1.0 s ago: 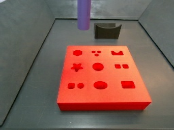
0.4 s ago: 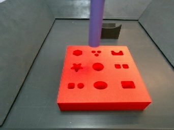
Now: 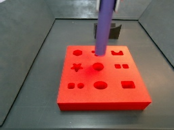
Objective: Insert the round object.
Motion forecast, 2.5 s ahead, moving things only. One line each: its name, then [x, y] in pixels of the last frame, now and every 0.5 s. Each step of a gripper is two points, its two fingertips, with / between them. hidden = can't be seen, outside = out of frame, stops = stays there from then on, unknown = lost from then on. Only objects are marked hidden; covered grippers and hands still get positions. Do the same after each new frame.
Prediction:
purple cylinder: [104, 26] [103, 37] [102, 43] [103, 51] [102, 56] [101, 57]
robot gripper: [98, 11]/[114, 12] [97, 27]/[113, 28] [96, 33]/[112, 34] [98, 42]/[112, 43] [97, 48]/[111, 49] [96, 49]/[110, 50]

